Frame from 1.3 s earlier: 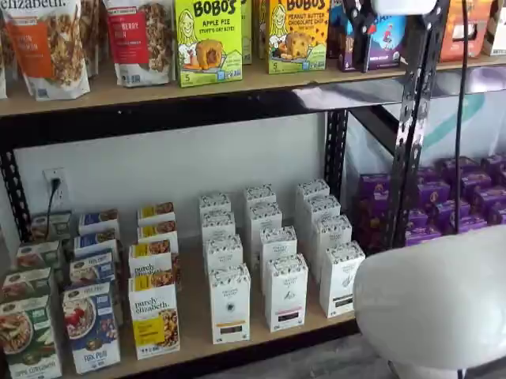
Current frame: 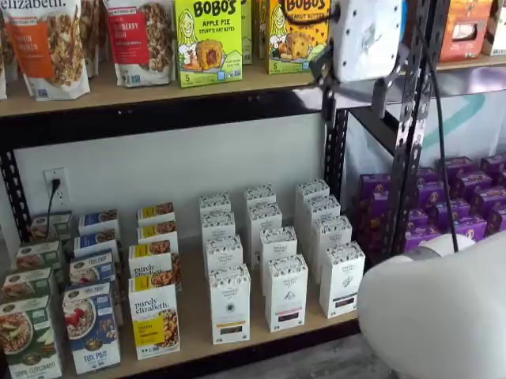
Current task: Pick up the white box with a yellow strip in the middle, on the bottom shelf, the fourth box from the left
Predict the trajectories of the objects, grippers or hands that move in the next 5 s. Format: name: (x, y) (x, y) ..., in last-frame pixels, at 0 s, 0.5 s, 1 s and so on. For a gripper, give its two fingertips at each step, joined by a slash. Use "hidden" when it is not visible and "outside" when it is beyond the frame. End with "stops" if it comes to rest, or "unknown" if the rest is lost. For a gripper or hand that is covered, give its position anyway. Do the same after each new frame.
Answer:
gripper: (330, 120)/(375, 112) (307, 159)/(350, 148) (276, 192)/(316, 182) (256, 220)/(294, 211) (243, 238)/(279, 229) (239, 257)/(274, 247) (235, 283)/(269, 272) (234, 299)/(267, 288) (232, 301)/(263, 291) (227, 297)/(257, 287) (218, 287)/(247, 279)

